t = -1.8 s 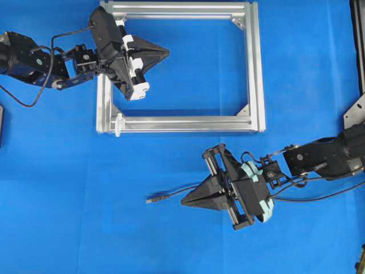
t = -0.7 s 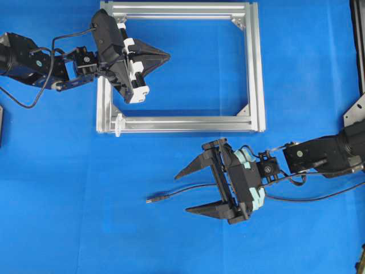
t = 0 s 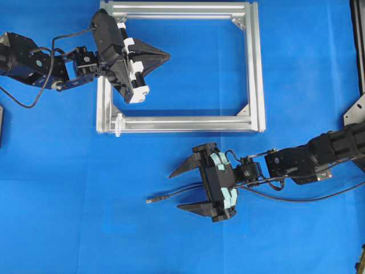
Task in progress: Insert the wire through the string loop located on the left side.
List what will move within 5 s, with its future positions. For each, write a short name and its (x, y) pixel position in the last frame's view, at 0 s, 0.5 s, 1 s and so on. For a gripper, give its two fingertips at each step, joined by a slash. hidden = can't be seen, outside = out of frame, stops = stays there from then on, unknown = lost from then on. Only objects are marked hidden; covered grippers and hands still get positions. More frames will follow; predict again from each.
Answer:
black wire with USB plug: (255, 192) (255, 192) (255, 192) (255, 189) (256, 188) (257, 188) (257, 188) (257, 184) (256, 165) (254, 147) (242, 155)
robot's right gripper: (179, 211)/(172, 177) (175, 198)/(174, 190) (174, 194)/(174, 193) (176, 192)/(176, 192) (180, 191)/(180, 190) (180, 191)/(180, 190) (181, 191)/(180, 190) (183, 188)/(182, 187) (186, 132)/(186, 131) (178, 127)/(178, 126) (153, 127)/(153, 127)

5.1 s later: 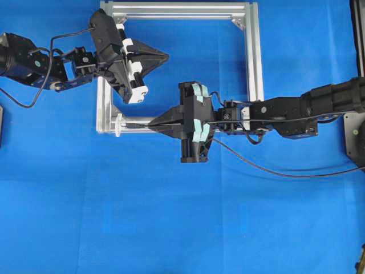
black wire with USB plug: (240, 157) (240, 157) (240, 157) (240, 157) (240, 157) (233, 156) (225, 158) stops
robot's left gripper: (167, 56)/(168, 58) (167, 56)/(168, 58) (167, 56)/(168, 58) (167, 56)/(168, 58) (167, 56)/(168, 58) (167, 56)/(168, 58) (167, 56)/(168, 58) (131, 54)/(132, 56) (94, 56)/(95, 58) (97, 105)/(97, 107) (96, 115)/(96, 118)
robot's right gripper: (151, 127)/(151, 126) (150, 127)/(150, 126) (150, 127)/(150, 126) (150, 127)/(150, 126) (150, 127)/(150, 126) (132, 127)/(132, 126) (120, 126)/(120, 125) stops

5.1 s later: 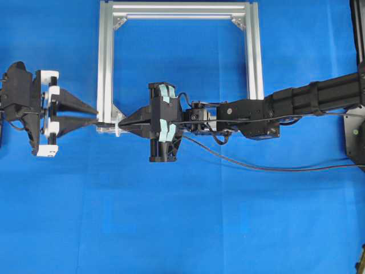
black wire with USB plug: (225, 158) (225, 157) (225, 157) (225, 157) (225, 157) (225, 156) (223, 154) (214, 159) (201, 159) (195, 156) (194, 155)
robot's left gripper: (96, 112)/(96, 122) (97, 103)/(97, 140) (105, 108)/(105, 142) (105, 110)/(106, 141) (107, 122)/(107, 128) (106, 123)/(106, 128) (105, 123)/(105, 128) (85, 122)/(85, 127) (58, 120)/(57, 126) (43, 119)/(42, 125) (43, 121)/(42, 128)
robot's right gripper: (120, 126)/(120, 125) (120, 126)/(120, 125) (120, 124)/(120, 124) (120, 124)/(120, 123) (120, 124)/(120, 123) (121, 131)/(122, 119) (122, 140)/(127, 105) (125, 141)/(130, 106) stops

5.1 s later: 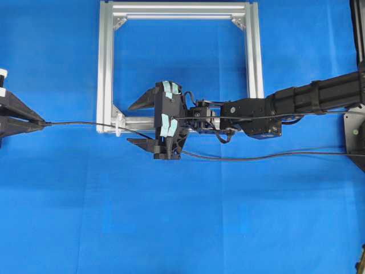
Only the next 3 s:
black wire with USB plug: (194, 155) (199, 157) (202, 158) stops
robot's left gripper: (43, 121)/(42, 128) (45, 106)/(40, 143) (46, 104)/(41, 141) (48, 100)/(43, 138) (46, 97)/(40, 136) stops
robot's right gripper: (125, 141)/(130, 106) (125, 141)/(130, 106) (120, 136)/(125, 97) (119, 130)/(124, 88) stops

